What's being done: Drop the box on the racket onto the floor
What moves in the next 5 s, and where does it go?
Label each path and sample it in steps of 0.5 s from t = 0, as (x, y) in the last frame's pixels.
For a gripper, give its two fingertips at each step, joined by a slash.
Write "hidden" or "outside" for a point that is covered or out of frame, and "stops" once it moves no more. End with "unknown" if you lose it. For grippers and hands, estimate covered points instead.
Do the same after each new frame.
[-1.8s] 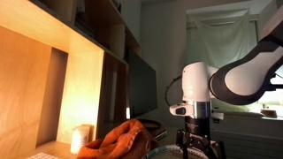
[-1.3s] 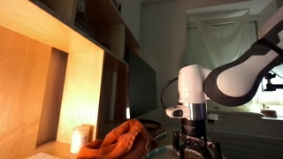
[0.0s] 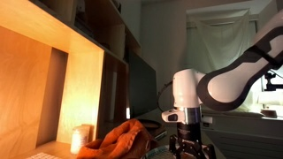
gripper: outside outside outside outside outside outside outside outside (182, 157)/(182, 157) (183, 157)/(183, 157) (183, 155)/(183, 155)

